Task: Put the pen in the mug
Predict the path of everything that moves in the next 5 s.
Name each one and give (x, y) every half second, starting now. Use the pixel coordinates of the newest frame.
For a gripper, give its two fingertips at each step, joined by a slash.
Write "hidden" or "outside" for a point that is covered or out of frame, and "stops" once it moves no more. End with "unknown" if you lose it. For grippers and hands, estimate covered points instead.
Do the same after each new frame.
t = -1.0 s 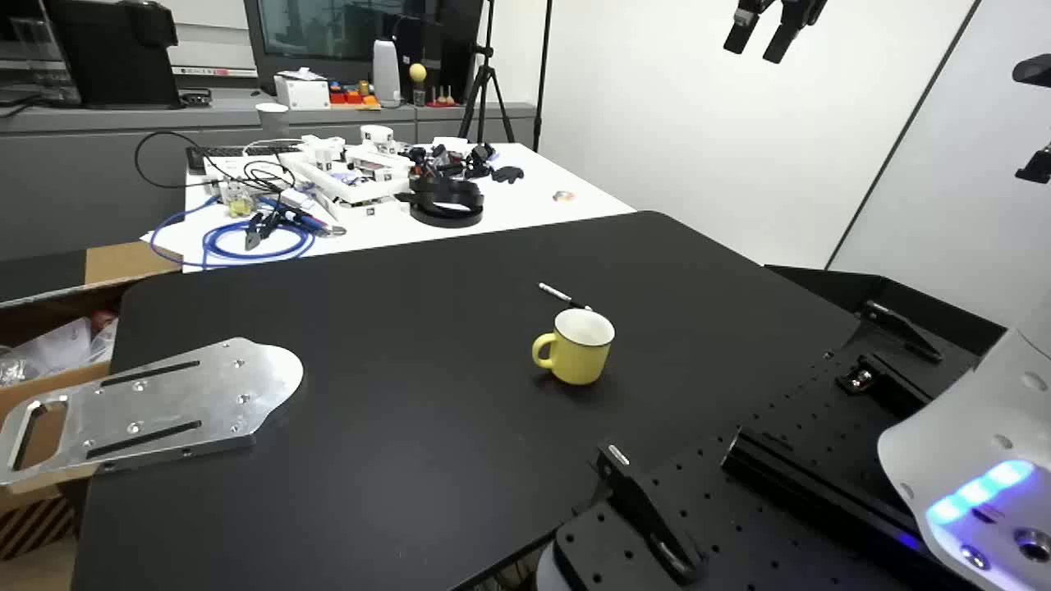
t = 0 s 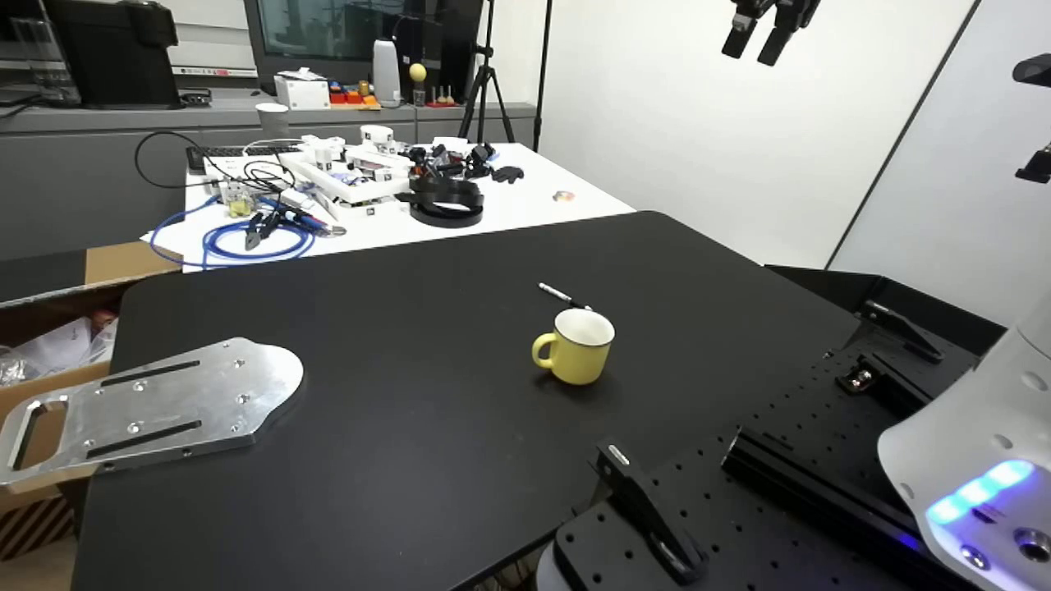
black and white pen: (565, 297) (565, 297) (565, 297) (565, 297) (565, 297) (565, 297) (565, 297) (565, 297) (565, 297) (566, 296) (575, 277)
black two-finger gripper: (731, 54)/(765, 64) (675, 97)/(704, 94) (601, 156)/(629, 143) (595, 161)/(622, 149) (585, 206)/(611, 192) (572, 259)/(599, 243) (561, 284)/(591, 269) (559, 297)/(585, 284) (559, 304)/(578, 295) (564, 301)/(573, 294) (575, 281)/(580, 274)

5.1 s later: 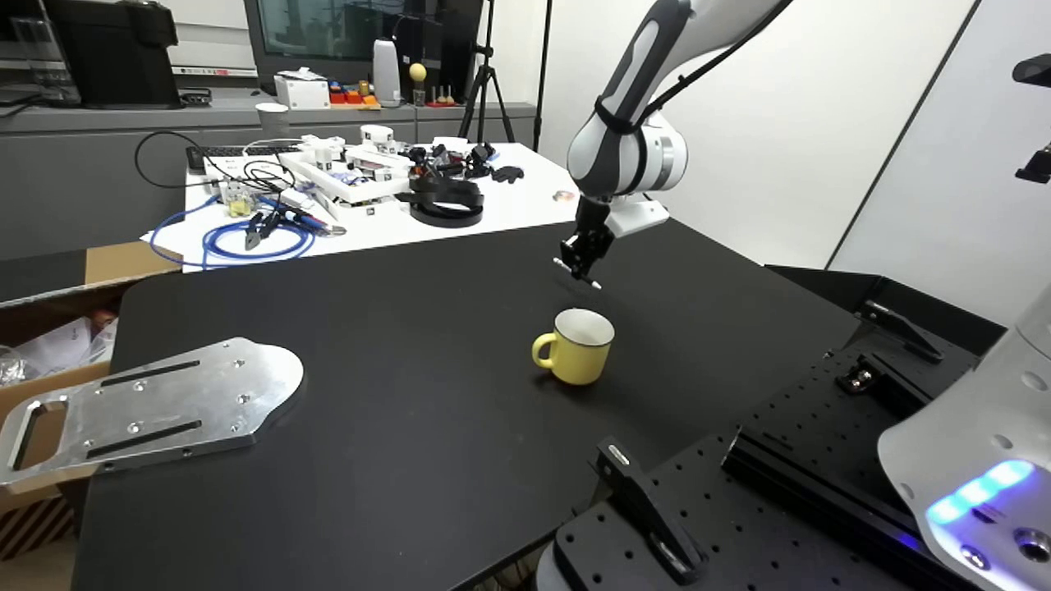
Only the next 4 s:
black and white pen: (576, 274) (601, 248) (621, 241) (621, 242) (612, 262) (603, 283) (585, 313) (598, 331) (595, 342)
black two-finger gripper: (576, 277)/(581, 271) (599, 252)/(608, 248) (618, 244)/(630, 242) (618, 245)/(628, 241) (609, 265)/(619, 261) (600, 286)/(610, 281) (582, 309)/(594, 305) (549, 287)/(582, 290) (528, 241)/(568, 247)

